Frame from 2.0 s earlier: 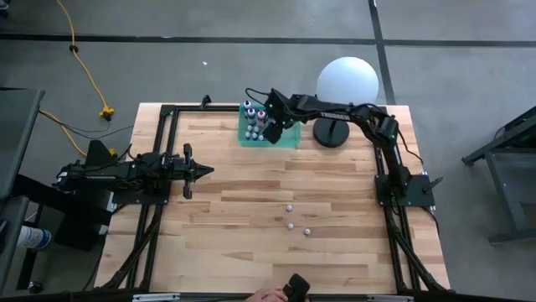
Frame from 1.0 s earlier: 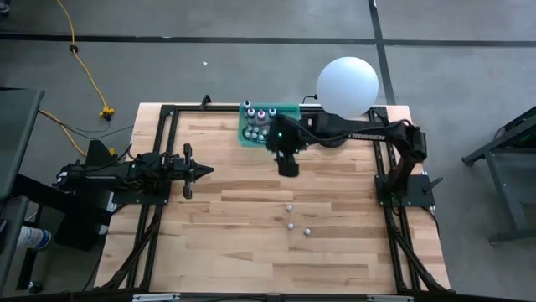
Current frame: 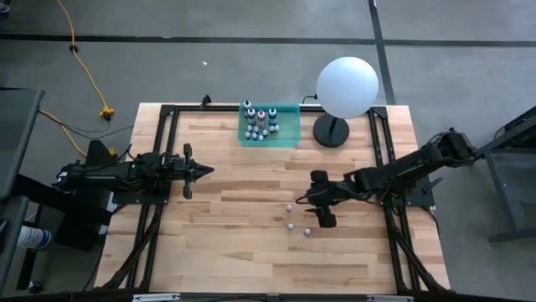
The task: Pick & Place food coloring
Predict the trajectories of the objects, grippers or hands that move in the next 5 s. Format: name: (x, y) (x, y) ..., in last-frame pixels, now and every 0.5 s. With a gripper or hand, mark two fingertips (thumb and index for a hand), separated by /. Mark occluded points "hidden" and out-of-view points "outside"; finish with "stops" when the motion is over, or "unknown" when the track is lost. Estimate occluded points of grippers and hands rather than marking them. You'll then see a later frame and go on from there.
small white-capped food coloring bottle: (289, 208) (289, 208) (289, 208) (289, 208) (289, 208) (289, 208) (289, 208) (289, 208) (292, 205) (295, 189) (290, 158)
robot's right gripper: (305, 210)/(303, 198) (302, 215)/(300, 204) (296, 214)/(293, 203) (291, 211)/(288, 200) (289, 213)/(286, 202) (288, 213)/(286, 203) (288, 211)/(286, 206) (287, 210)/(286, 206) (290, 207)/(289, 203) (295, 195)/(295, 191) (282, 153)/(283, 150)

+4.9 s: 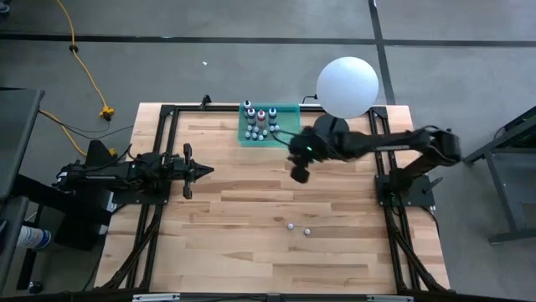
small white-capped food coloring bottle: (290, 158) hidden hidden hidden hidden hidden hidden hidden hidden hidden (272, 136)
human hand: outside outside (276, 300)/(268, 296) (286, 300)/(277, 294) (285, 300)/(277, 295) (286, 300)/(279, 296) (286, 300)/(279, 296) (287, 300)/(280, 296) outside outside outside
robot's right gripper: (288, 160)/(289, 156) (263, 136)/(265, 133) (271, 131)/(273, 129) (274, 131)/(276, 129) (271, 132)/(273, 130) (271, 133)/(273, 131) (270, 134)/(274, 131) (268, 136)/(274, 130) (265, 132)/(271, 126) (260, 136)/(265, 129) (293, 174)/(291, 163)

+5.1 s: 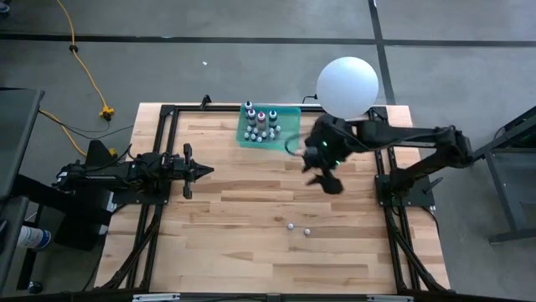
robot's right gripper: (304, 183)/(300, 172) (337, 207)/(329, 197) (324, 229)/(319, 218) (310, 238)/(307, 227) (308, 237)/(306, 225) (309, 236)/(307, 225) (309, 241)/(307, 229) (309, 239)/(306, 228) (308, 236)/(307, 229) stops

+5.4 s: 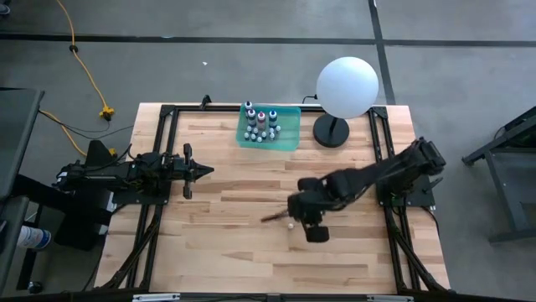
human hand: outside outside outside outside (271, 300)/(272, 295) (274, 299)/(279, 291) (279, 297)/(281, 284) (280, 296)/(281, 282) (279, 297)/(280, 284) outside outside
robot's right gripper: (303, 220)/(302, 217) (284, 167)/(284, 164) (276, 140)/(277, 138) (275, 133)/(276, 131) (280, 129)/(281, 127) (281, 134)/(283, 132) (283, 132)/(285, 130) (283, 134)/(285, 131) (281, 132)/(284, 128) (278, 133)/(281, 126) (288, 159)/(287, 151)

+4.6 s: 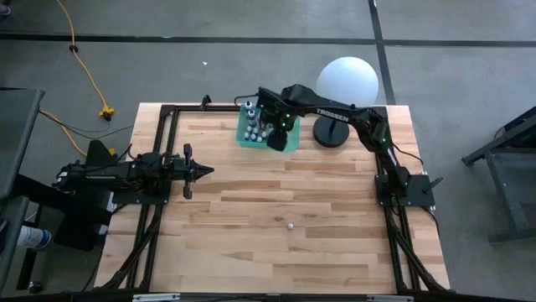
robot's right gripper: (277, 137)/(280, 130) (293, 164)/(291, 156) (314, 191)/(308, 184) (311, 212)/(304, 205) (298, 228)/(291, 222) (294, 230)/(287, 223) (293, 230)/(287, 222) (293, 229)/(288, 224) (291, 227)/(290, 226) (288, 221)/(286, 219) (269, 184)/(269, 182)

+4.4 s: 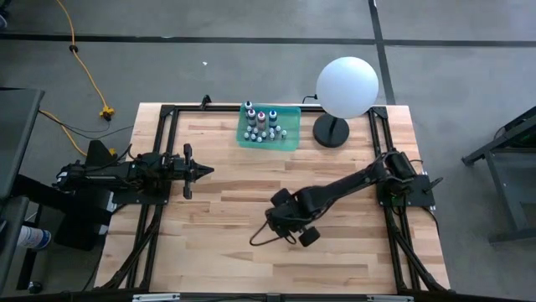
robot's right gripper: (290, 224)/(289, 222) (273, 195)/(272, 193) (271, 143)/(270, 141) (280, 134)/(280, 132) (279, 132)/(280, 130) (280, 134)/(281, 132) (279, 136)/(280, 134) (278, 139)/(280, 135) (274, 139)/(277, 132) (269, 159)/(267, 151) (297, 173)/(296, 169)

